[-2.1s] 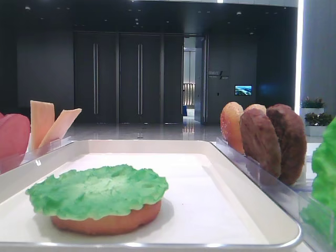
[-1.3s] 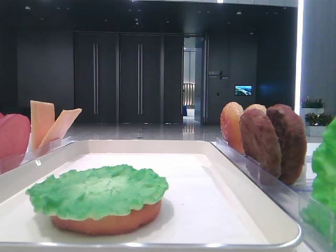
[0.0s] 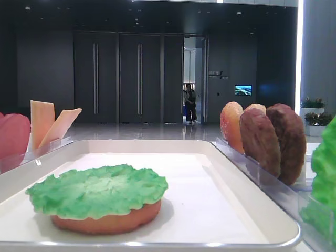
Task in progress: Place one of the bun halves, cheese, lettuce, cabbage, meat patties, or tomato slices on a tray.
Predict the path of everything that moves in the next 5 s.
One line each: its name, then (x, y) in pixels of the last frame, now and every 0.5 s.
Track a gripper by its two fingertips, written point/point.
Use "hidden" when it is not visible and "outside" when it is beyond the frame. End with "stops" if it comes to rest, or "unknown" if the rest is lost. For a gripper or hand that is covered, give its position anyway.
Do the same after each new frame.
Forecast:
red tomato slice: (8, 145) (8, 145) (8, 145) (8, 145) (8, 145) (8, 145) (8, 145) (9, 145) (9, 144) (22, 81) (31, 68)
robot's left gripper: outside outside outside outside/(7, 77) outside/(41, 94) (7, 115)/(55, 117) (6, 126)/(52, 129) (5, 133)/(30, 136) (6, 134)/(11, 134) (21, 55)/(26, 54) (15, 47)/(21, 42)

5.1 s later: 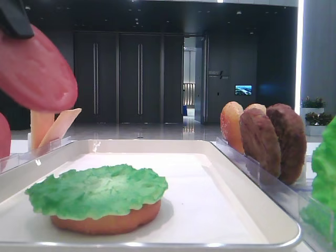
red tomato slice: (33, 68) (78, 116) (109, 146) (120, 154) (113, 162) (108, 173) (105, 180) (104, 184) stops
robot's left gripper: (13, 66)/(19, 61) (71, 113)/(77, 108) (109, 136)/(114, 131) (107, 144)/(112, 138) (96, 155)/(101, 150) (60, 152)/(109, 115) (8, 80)/(53, 58) outside stops

